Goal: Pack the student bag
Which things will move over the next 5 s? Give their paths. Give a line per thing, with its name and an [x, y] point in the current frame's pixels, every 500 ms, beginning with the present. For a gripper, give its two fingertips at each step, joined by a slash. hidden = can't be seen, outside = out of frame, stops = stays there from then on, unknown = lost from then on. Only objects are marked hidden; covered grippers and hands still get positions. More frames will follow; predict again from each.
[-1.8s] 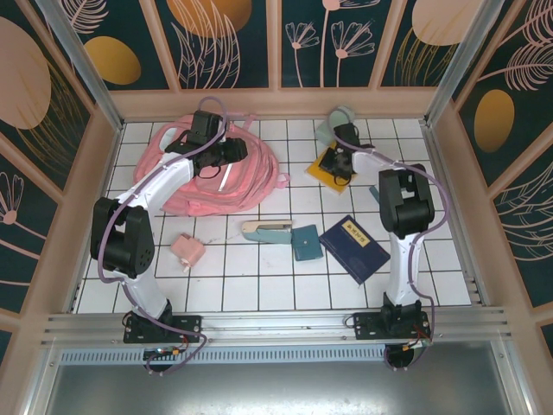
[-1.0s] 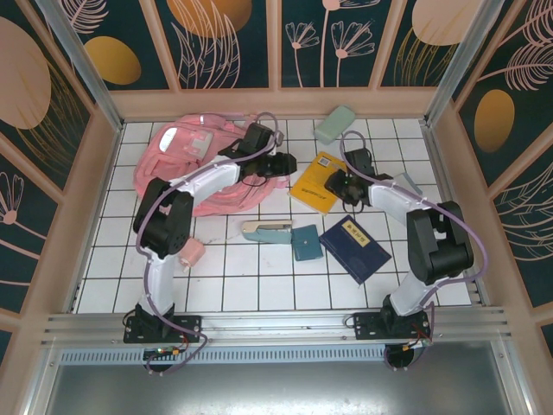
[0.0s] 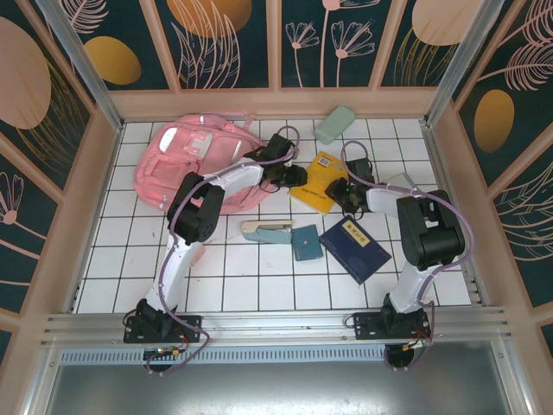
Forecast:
yellow notebook: [321, 182] [322, 182] [320, 180] [319, 180] [318, 180] [321, 179] [325, 178] [328, 177] [327, 177] [326, 176] [327, 171]
robot's left gripper: [293, 182]/[303, 181] [298, 182]/[306, 180] [316, 189]/[324, 187] [299, 171]/[308, 169] [292, 170]/[303, 169] [297, 184]/[306, 182] [302, 182]/[310, 178] [306, 179]/[312, 173] [311, 173]/[314, 166] [316, 183]/[321, 176] [316, 186]/[317, 184]
robot's right gripper: [330, 192]/[339, 200] [330, 193]/[338, 199] [328, 190]/[335, 197] [328, 191]/[335, 198] [330, 192]/[334, 196] [339, 185]/[344, 189] [341, 184]/[346, 187] [343, 183]/[348, 186] [344, 183]/[349, 186] [340, 184]/[344, 187] [337, 184]/[347, 193]

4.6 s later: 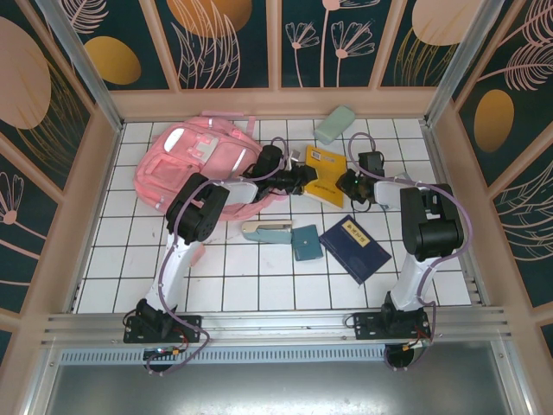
pink backpack: [207, 169] [207, 169] [207, 169] [207, 169] [207, 169] [208, 168] [209, 167] [214, 166] [217, 164] [218, 163] [219, 160]
yellow notebook: [326, 176] [327, 169] [328, 162] [329, 162] [328, 171] [317, 175] [303, 177] [276, 172] hidden hidden [250, 156]
robot's left gripper: [316, 184]/[320, 179] [316, 184]/[318, 182] [321, 167]/[322, 165] [310, 172]/[315, 167] [258, 168]/[271, 168] [239, 179]/[251, 183] [242, 176]/[243, 176] [238, 144]/[238, 144] [239, 139]/[239, 139] [239, 135]/[239, 135] [222, 125]/[223, 125]
robot's right gripper: [340, 184]/[344, 187] [339, 182]/[350, 193] [339, 163]/[343, 176] [341, 168]/[341, 170] [338, 175]/[340, 178] [333, 178]/[334, 180] [317, 183]/[318, 186] [288, 173]/[289, 176] [250, 161]/[252, 163] [231, 152]/[232, 154] [252, 159]/[254, 162]

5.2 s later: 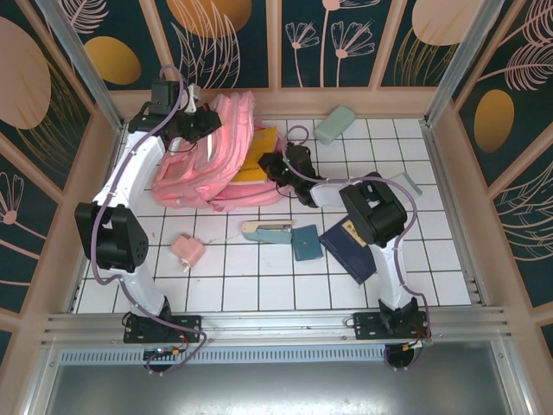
yellow notebook: [250, 156] [245, 152] [240, 148] hidden hidden hidden hidden hidden hidden hidden hidden
navy blue notebook: [354, 249] [354, 249] [354, 249] [354, 249] [354, 249] [354, 249] [354, 249] [354, 249] [354, 249] [353, 239] [351, 199]
robot's left gripper: [218, 123]/[219, 123] [220, 124]/[220, 124] [221, 125]/[222, 125] [222, 126]/[222, 126] [224, 128]/[224, 128] [225, 129]/[225, 129] [224, 133]/[225, 132] [221, 148]/[228, 144] [231, 152]/[246, 145] [243, 156]/[258, 150] [272, 170]/[286, 167]
robot's right gripper: [259, 159]/[261, 161] [264, 152]/[266, 155] [249, 147]/[251, 150] [224, 147]/[232, 155] [236, 151]/[241, 155] [234, 157]/[237, 159] [234, 159]/[240, 164] [289, 153]/[297, 158] [325, 218]/[334, 222] [335, 217]/[343, 221] [335, 176]/[343, 182]

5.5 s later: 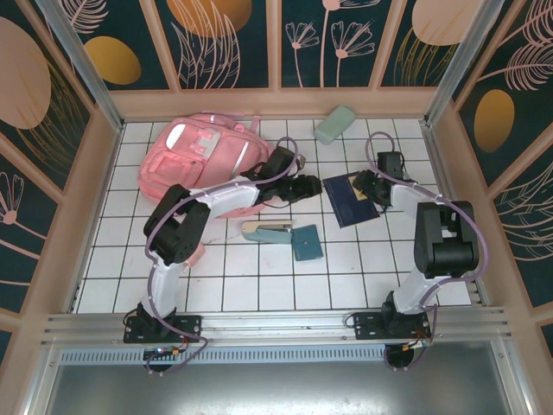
navy blue notebook: [351, 199] [347, 199] [331, 201] [331, 201] [333, 199] [340, 192] [336, 192] [334, 182] [337, 165] [336, 170] [330, 177]
robot's left gripper: [309, 194]/[320, 190] [316, 199]/[326, 195] [313, 203]/[324, 198] [307, 203]/[318, 200] [312, 201]/[321, 195] [326, 184]/[331, 178] [321, 199]/[329, 196] [326, 195]/[327, 194] [331, 171]/[331, 170] [325, 177]/[327, 175] [271, 158]/[287, 159]
robot's right gripper: [359, 182]/[370, 190] [360, 190]/[371, 198] [339, 194]/[351, 201] [342, 198]/[354, 204] [342, 198]/[353, 204] [342, 197]/[353, 204] [340, 198]/[351, 204] [347, 185]/[358, 194] [348, 167]/[352, 179] [348, 170]/[348, 171] [341, 175]/[342, 177]

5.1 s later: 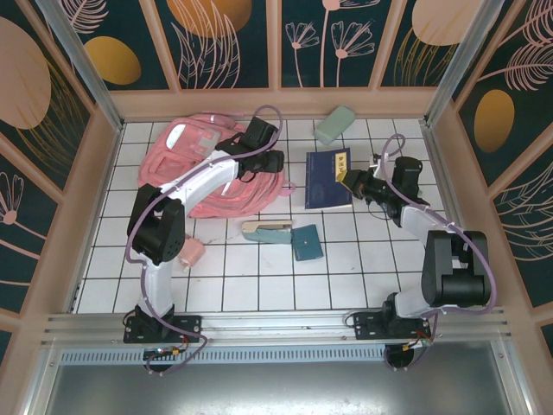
pink backpack: [212, 167] [212, 167] [213, 165] [221, 163] stops
navy blue notebook: [328, 179] [324, 181] [301, 182] [266, 170] hidden hidden hidden hidden hidden hidden hidden
robot's left gripper: [260, 160]/[276, 161] [245, 170]/[253, 173] [245, 157]/[245, 157] [231, 130]/[232, 130] [232, 130]/[232, 130] [230, 129]/[230, 129] [227, 128]/[228, 128] [231, 130]/[231, 130] [230, 131]/[230, 131] [233, 137]/[234, 137] [233, 136]/[233, 136]
robot's right gripper: [339, 177]/[340, 178] [334, 179]/[335, 180] [311, 180]/[312, 182] [278, 168]/[279, 169] [237, 149]/[238, 150] [225, 144]/[232, 152] [234, 146]/[242, 153] [232, 153]/[233, 153] [231, 156]/[240, 164] [262, 157]/[272, 165] [257, 167]/[267, 175]

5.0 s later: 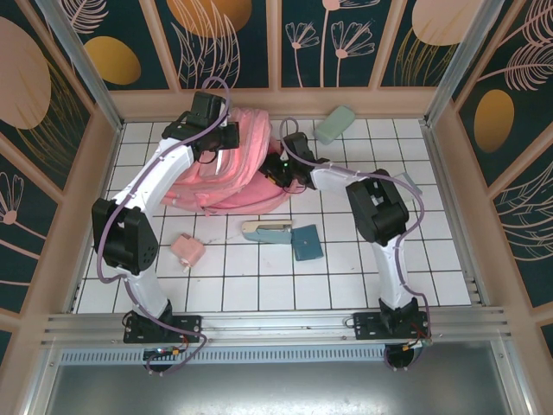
grey-blue calculator: [396, 192] [396, 192] [396, 192] [396, 192] [396, 192] [391, 194] [369, 203] [350, 200] [342, 199] stops
robot's left gripper: [233, 136]/[233, 136] [235, 137]/[235, 137] [233, 137]/[233, 137] [235, 141]/[236, 141] [237, 155]/[253, 152] [243, 158]/[258, 153] [247, 159]/[261, 153] [285, 170]/[297, 167] [315, 173]/[325, 171] [318, 184]/[328, 183] [322, 187]/[331, 186]
robot's right gripper: [256, 167]/[266, 175] [243, 161]/[247, 166] [227, 153]/[235, 159] [265, 158]/[276, 165] [355, 169]/[367, 179] [377, 192]/[388, 202] [332, 185]/[343, 194] [322, 179]/[335, 189] [355, 198]/[366, 209] [355, 204]/[366, 214] [353, 200]/[364, 210]

